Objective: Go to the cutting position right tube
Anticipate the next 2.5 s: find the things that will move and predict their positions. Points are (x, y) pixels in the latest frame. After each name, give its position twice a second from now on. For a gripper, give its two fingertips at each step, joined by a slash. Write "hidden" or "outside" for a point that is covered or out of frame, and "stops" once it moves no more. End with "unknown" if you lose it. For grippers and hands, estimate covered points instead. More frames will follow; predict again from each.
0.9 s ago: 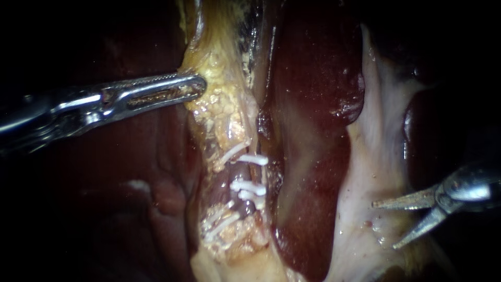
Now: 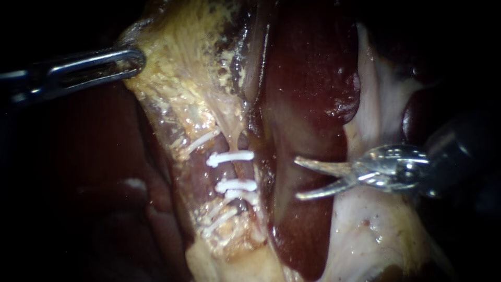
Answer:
right gripper: (295, 161)/(297, 196) (250, 171)/(250, 200) (242, 168)/(241, 195) (227, 171)/(228, 198) (213, 174)/(216, 202) (204, 176)/(208, 204)

